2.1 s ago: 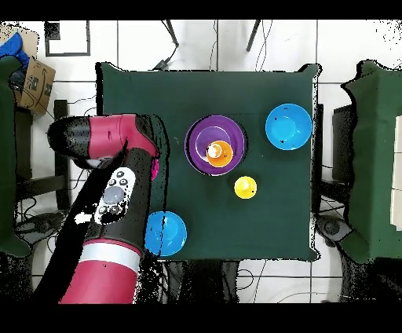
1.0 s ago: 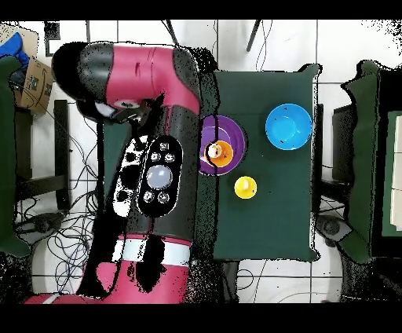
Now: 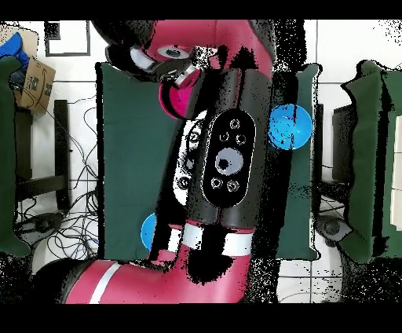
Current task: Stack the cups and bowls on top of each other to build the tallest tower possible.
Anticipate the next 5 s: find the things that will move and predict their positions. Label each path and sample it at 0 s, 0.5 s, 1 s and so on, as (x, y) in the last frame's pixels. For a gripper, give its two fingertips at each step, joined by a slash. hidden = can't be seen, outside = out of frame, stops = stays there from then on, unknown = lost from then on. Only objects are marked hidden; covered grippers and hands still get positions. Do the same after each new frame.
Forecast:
pink bowl: (183, 96) (201, 91) (210, 90) (216, 88) (226, 98) (232, 109) (236, 112) (231, 116) (225, 123) stops
gripper: (181, 80)/(181, 80) (197, 78)/(197, 78) (204, 76)/(204, 76) (208, 74)/(208, 74) (217, 86)/(217, 86) (223, 97)/(223, 97) (225, 100)/(225, 100) (219, 102)/(219, 102) (212, 114)/(212, 114) (211, 115)/(211, 115) (213, 111)/(213, 111)

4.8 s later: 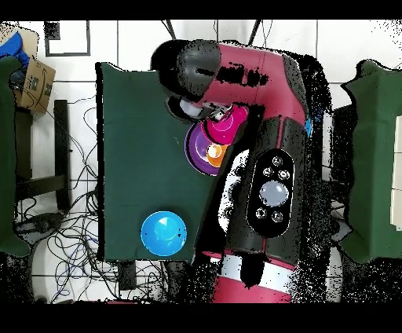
pink bowl: (225, 122) (225, 121) (225, 123) (224, 124) (224, 125) (225, 128) (229, 132) (232, 136) (231, 135) (228, 134) (225, 134)
gripper: (212, 112)/(212, 112) (213, 111)/(213, 111) (212, 114)/(212, 114) (212, 114)/(212, 114) (211, 115)/(211, 115) (212, 117)/(212, 117) (217, 124)/(217, 124) (219, 127)/(219, 127) (217, 126)/(217, 126) (213, 125)/(213, 125) (211, 125)/(211, 125)

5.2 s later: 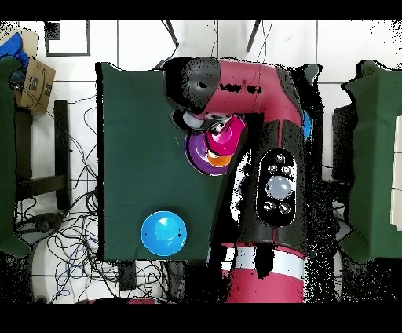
pink bowl: (225, 134) (224, 139) (223, 145) (222, 155) (219, 162) (218, 163) (220, 157) stops
gripper: (211, 126)/(211, 126) (211, 131)/(211, 131) (210, 136)/(210, 136) (208, 147)/(208, 147) (206, 154)/(206, 154) (205, 156)/(205, 156) (205, 147)/(205, 147) (205, 142)/(205, 142) (206, 143)/(206, 143) stops

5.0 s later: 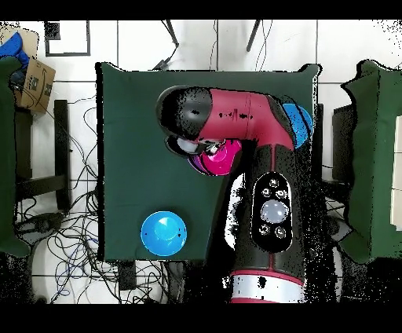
pink bowl: (221, 155) (222, 158) (224, 157) (225, 156) (224, 156) (222, 159) (222, 163) (223, 164) (224, 163) stops
gripper: (206, 146)/(206, 146) (207, 150)/(207, 150) (209, 148)/(209, 148) (211, 147)/(211, 147) (208, 147)/(208, 147) (206, 152)/(206, 152) (205, 155)/(205, 155) (206, 155)/(206, 155) (209, 154)/(209, 154) stops

